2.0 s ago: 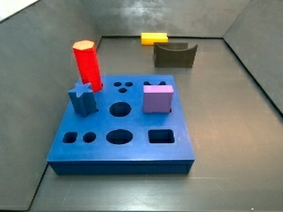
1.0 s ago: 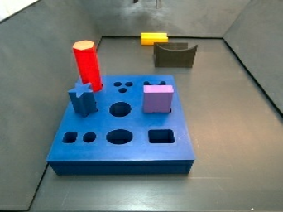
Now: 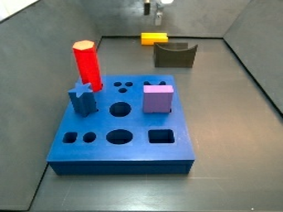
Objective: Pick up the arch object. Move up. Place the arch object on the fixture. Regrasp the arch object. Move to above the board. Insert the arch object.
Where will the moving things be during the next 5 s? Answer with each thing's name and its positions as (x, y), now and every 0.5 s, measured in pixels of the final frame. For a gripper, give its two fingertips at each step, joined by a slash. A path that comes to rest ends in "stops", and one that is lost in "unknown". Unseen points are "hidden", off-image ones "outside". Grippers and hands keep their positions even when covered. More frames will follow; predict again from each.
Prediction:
gripper: (158, 24)/(148, 16) (159, 29)/(153, 21) (155, 35)/(152, 26) (156, 40)/(155, 32) (156, 44)/(155, 35) (156, 49)/(156, 41) (156, 47)/(155, 43) (156, 48)/(156, 44) (158, 45)/(157, 42) (158, 34)/(158, 31) (160, 19)/(159, 16)

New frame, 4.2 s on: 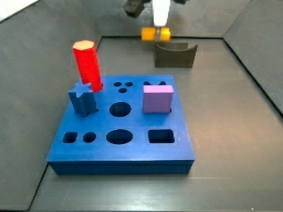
yellow arch block: (156, 34) hidden hidden hidden hidden (175, 2) (176, 2) (179, 1) (179, 2) (178, 9) (177, 33)
gripper: (158, 40)/(158, 36) (159, 30)/(158, 26) (161, 11)/(160, 8) outside (177, 3)/(170, 1) (184, 6)/(173, 4) (186, 6)/(173, 5) (189, 5)/(175, 7) (188, 5)/(174, 7) (186, 14)/(173, 15) (183, 40)/(171, 39)

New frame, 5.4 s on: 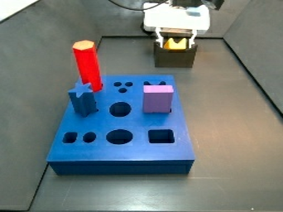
gripper: (187, 53)/(165, 52) (193, 40)/(166, 39) (197, 20)/(168, 18) (203, 2)/outside (203, 3)/outside (201, 2)/outside outside outside outside (193, 7)/(163, 6) (188, 27)/(161, 27)

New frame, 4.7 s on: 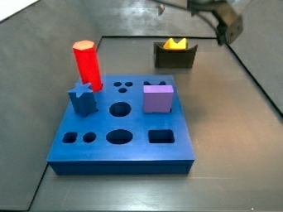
yellow arch block: (174, 49) (174, 49) (174, 49) (174, 46) (174, 38) hidden hidden hidden hidden hidden hidden
gripper: (190, 17)/(162, 15) (187, 35)/(161, 34) (186, 47)/(161, 47) (182, 47)/(167, 48) (181, 34)/(169, 33) (182, 14)/(170, 12) outside outside outside outside outside

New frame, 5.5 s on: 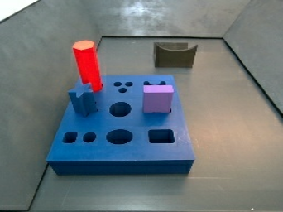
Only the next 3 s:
yellow arch block: hidden (149, 8) (157, 30) (148, 52) (154, 61) (153, 71) (150, 81)
blue board with shaped holes: (121, 123) (121, 123) (121, 123) (121, 123) (121, 123) (119, 124) (114, 126)
red hexagonal peg: (88, 66) (88, 66) (88, 66) (88, 66) (88, 66) (84, 67) (81, 68)
blue star peg: (83, 100) (83, 100) (83, 100) (83, 100) (83, 100) (80, 100) (76, 101)
purple rectangular block: (158, 99) (158, 99) (158, 99) (158, 99) (158, 99) (155, 99) (151, 101)
gripper: outside outside (173, 19)/(153, 17) (156, 50)/(137, 50) (162, 58)/(144, 58) (164, 66)/(147, 65) (158, 79)/(142, 79)

